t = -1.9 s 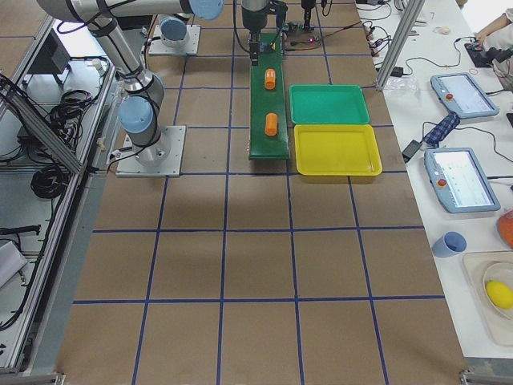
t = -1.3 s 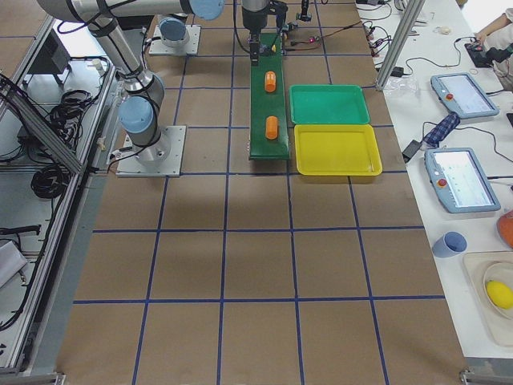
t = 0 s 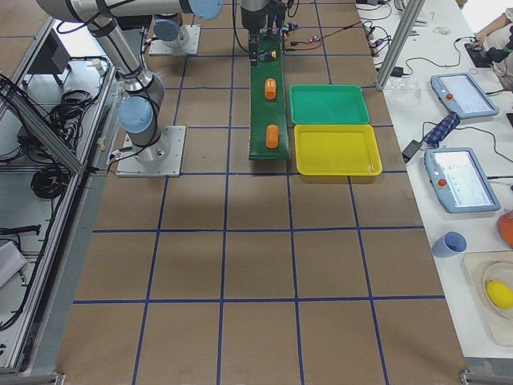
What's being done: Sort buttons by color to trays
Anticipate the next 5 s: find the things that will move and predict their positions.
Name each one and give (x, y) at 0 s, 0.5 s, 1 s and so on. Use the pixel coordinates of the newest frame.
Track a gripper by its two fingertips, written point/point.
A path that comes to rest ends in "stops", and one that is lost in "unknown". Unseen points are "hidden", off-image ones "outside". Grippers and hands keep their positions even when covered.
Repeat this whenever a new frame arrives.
plain orange cylinder: (272, 136) (272, 139) (273, 142) (273, 145) (273, 151) (273, 159) (264, 169) (255, 178) (255, 184) (255, 189) (255, 191)
orange cylinder with white print: (270, 89) (270, 92) (270, 94) (271, 97) (271, 99) (271, 102) (271, 104) (271, 106) (268, 110) (268, 112) (268, 115)
yellow push button: (268, 56) (268, 58) (268, 60) (268, 62) (268, 65) (268, 67) (269, 69) (269, 71) (269, 74) (269, 76) (269, 79)
green push button: (271, 34) (270, 37) (270, 39) (270, 41) (270, 43) (271, 45) (271, 47) (271, 48) (271, 51) (271, 53) (271, 55)
green push button: (292, 26) (292, 26) (292, 26) (292, 26) (292, 26) (292, 26) (291, 19) (289, 13) (279, 23) (272, 31) (269, 35)
robot's left gripper: (272, 29)/(271, 36) (283, 11)/(283, 20) (291, 5)/(293, 14) (294, 14)/(297, 23) (293, 20)/(296, 29) (291, 28)/(295, 35) (294, 24)/(296, 29) (288, 17)/(288, 22) (270, 29)/(269, 34) (268, 34)/(267, 38) (270, 34)/(268, 40)

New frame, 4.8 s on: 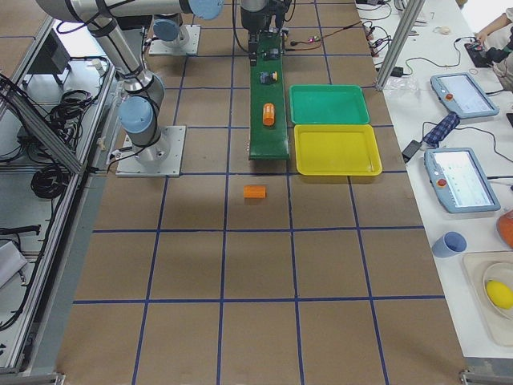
orange cylinder with white print: (269, 114) (268, 117) (268, 120) (268, 123) (269, 126) (269, 128) (269, 131) (269, 133) (269, 136) (269, 139) (269, 143)
yellow push button: (269, 78) (269, 80) (269, 82) (269, 85) (269, 87) (269, 89) (269, 91) (269, 94) (269, 96) (269, 99) (270, 102)
green push button: (271, 55) (271, 56) (271, 59) (271, 61) (271, 63) (271, 65) (271, 67) (272, 69) (272, 71) (272, 74) (272, 76)
green push button: (269, 34) (268, 36) (267, 38) (267, 40) (267, 42) (267, 44) (267, 46) (267, 47) (267, 49) (267, 52) (267, 54)
yellow push button: (287, 32) (287, 32) (287, 32) (287, 32) (287, 32) (287, 32) (287, 32) (287, 32) (288, 24) (290, 14) (284, 19)
robot's left gripper: (269, 35)/(267, 40) (272, 31)/(270, 39) (281, 15)/(281, 24) (284, 12)/(289, 20) (282, 21)/(291, 28) (282, 30)/(291, 37) (281, 34)/(290, 41) (285, 35)/(289, 39) (295, 21)/(297, 25) (292, 17)/(292, 21) (284, 26)/(281, 29)

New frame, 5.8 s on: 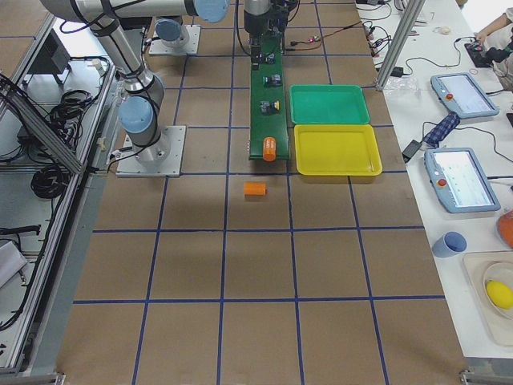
plain orange cylinder: (255, 188) (255, 188) (246, 202) (238, 216) stops
orange cylinder with white print: (269, 149) (269, 156) (273, 171) (276, 185) stops
yellow push button: (270, 107) (270, 109) (271, 112) (272, 114) (280, 113) (291, 115) (319, 137) (324, 147) (328, 157) (331, 163) (331, 163)
green push button: (272, 81) (272, 83) hidden hidden hidden (273, 94) hidden hidden hidden hidden (273, 109)
green push button: (267, 59) hidden hidden hidden hidden hidden (267, 71) (267, 73) (267, 76) (267, 78) hidden
yellow push button: (273, 32) hidden hidden hidden hidden hidden (270, 47) (270, 49) (270, 51) (270, 52) hidden
robot's left gripper: (276, 36)/(272, 39) (280, 32)/(272, 37) (279, 14)/(274, 21) outside outside outside outside stops
robot's right gripper: (257, 55)/(256, 70) (267, 78)/(266, 93) (272, 93)/(272, 109) (267, 108)/(267, 122) (267, 116)/(267, 121) (287, 112)/(287, 118) (317, 138)/(317, 144) (330, 156)/(331, 163) (329, 158)/(330, 170) (317, 139)/(318, 157) (289, 117)/(288, 134)

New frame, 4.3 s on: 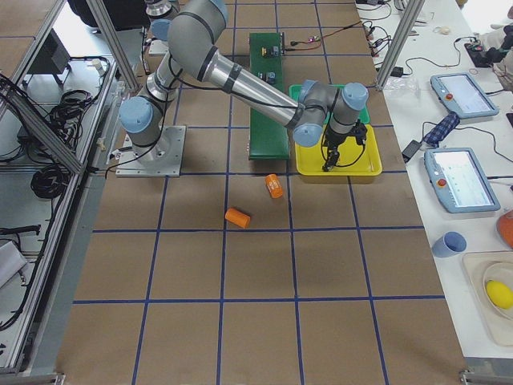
green push button: hidden hidden (273, 110) (274, 112) (283, 113) (297, 114) (312, 114) (320, 114) stops
green push button: (267, 78) hidden hidden hidden hidden hidden hidden (268, 94) (268, 97) (268, 100) (268, 102)
robot's right gripper: (326, 147)/(327, 165) (300, 128)/(300, 145) (281, 107)/(281, 123) (277, 103)/(276, 118) (276, 109)/(276, 118) (290, 106)/(291, 112) (319, 109)/(319, 115) (322, 113)/(323, 120) (313, 98)/(314, 112) (281, 94)/(281, 108) (269, 98)/(268, 112)

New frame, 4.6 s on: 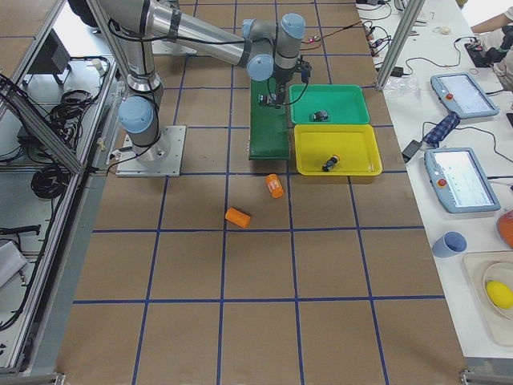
green push button: (268, 100) (268, 102) (268, 104) (268, 106) (282, 106) (298, 105) (313, 105) stops
robot's right gripper: (278, 95)/(278, 109) (268, 98)/(267, 111) (270, 97)/(269, 110) (271, 105)/(271, 112) (286, 98)/(286, 105) (316, 99)/(317, 105) (317, 98)/(318, 109) (303, 89)/(304, 104) (279, 92)/(279, 108) (275, 100)/(275, 116) (273, 107)/(273, 123)

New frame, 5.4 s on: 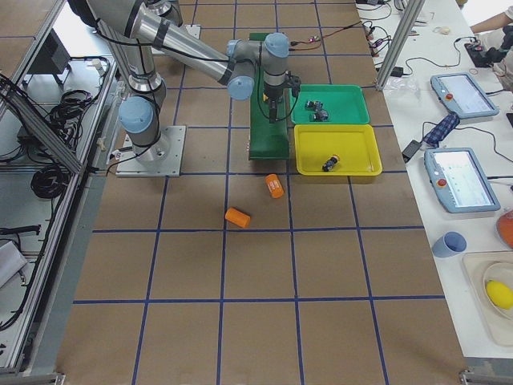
yellow push button: (273, 97) (273, 99) (275, 101) (285, 104) (295, 106) (305, 110) (318, 121) (332, 131) (345, 142) (341, 140) (341, 140)
robot's right gripper: (272, 108)/(272, 123) (270, 98)/(269, 113) (271, 96)/(270, 110) (271, 101)/(270, 113) (275, 108)/(275, 113) (305, 113)/(306, 119) (329, 127)/(332, 133) (340, 132)/(346, 136) (331, 124)/(345, 134) (307, 88)/(322, 102) (283, 61)/(291, 76)

